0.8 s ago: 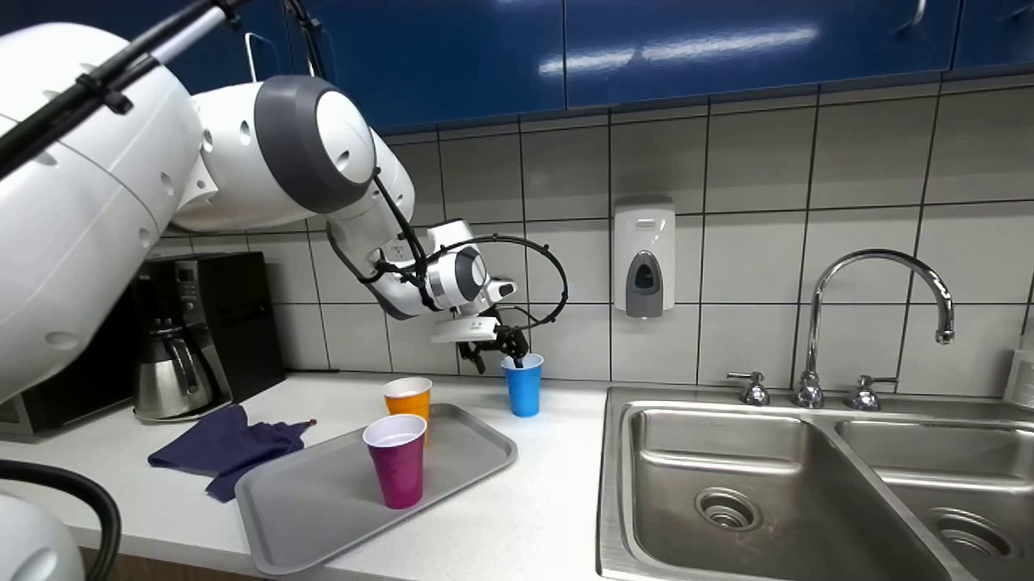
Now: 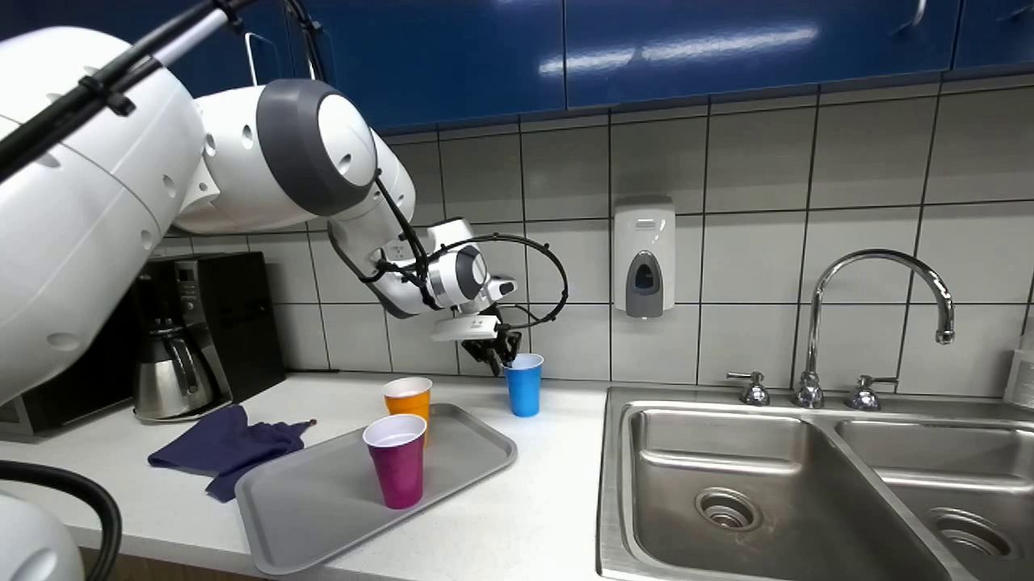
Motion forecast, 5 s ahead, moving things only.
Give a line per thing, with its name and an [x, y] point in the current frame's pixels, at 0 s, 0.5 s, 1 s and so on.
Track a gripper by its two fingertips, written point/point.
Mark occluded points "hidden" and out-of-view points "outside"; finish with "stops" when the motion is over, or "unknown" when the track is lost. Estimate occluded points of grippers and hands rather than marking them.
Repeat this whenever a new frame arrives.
blue plastic cup: [523, 384] [524, 382] [524, 379] [519, 374] [513, 369] [507, 368] [494, 383] [482, 398] [471, 409] stops
gripper: [511, 374]/[498, 375] [509, 372]/[508, 372] [512, 364]/[511, 365] [508, 352]/[506, 352] [499, 347]/[498, 347] [492, 355]/[490, 355] [478, 374]/[477, 374] [465, 384]/[463, 385] [453, 394]/[452, 394] stops

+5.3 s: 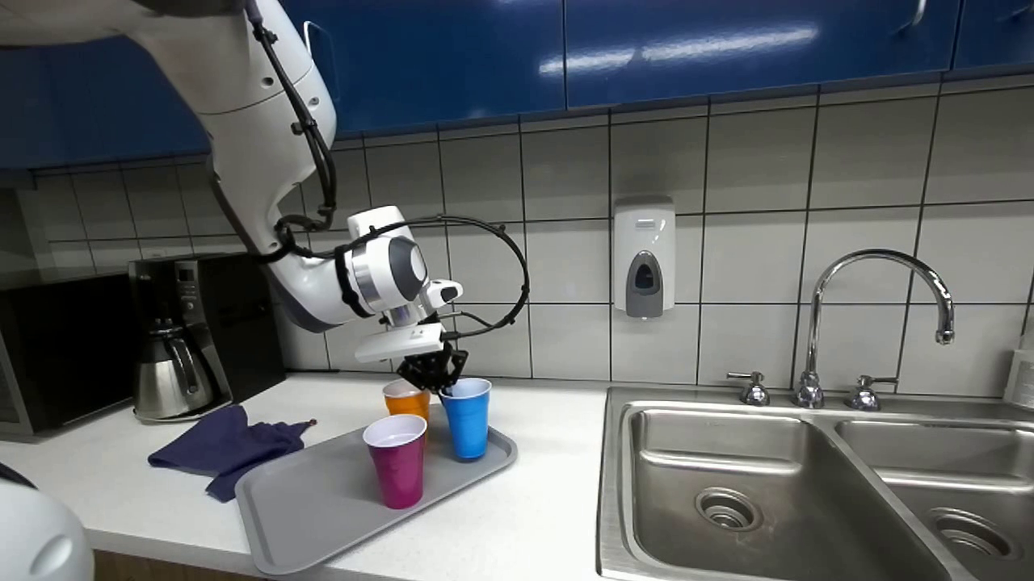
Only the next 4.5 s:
gripper: [449, 403]/[447, 403] [453, 403]/[442, 405] [464, 397]/[428, 404] [465, 391]/[421, 400] [465, 382]/[421, 390] [471, 370]/[427, 378] [476, 354]/[433, 363] [472, 329]/[428, 338] [451, 332]/[405, 340] [421, 333]/[374, 340]

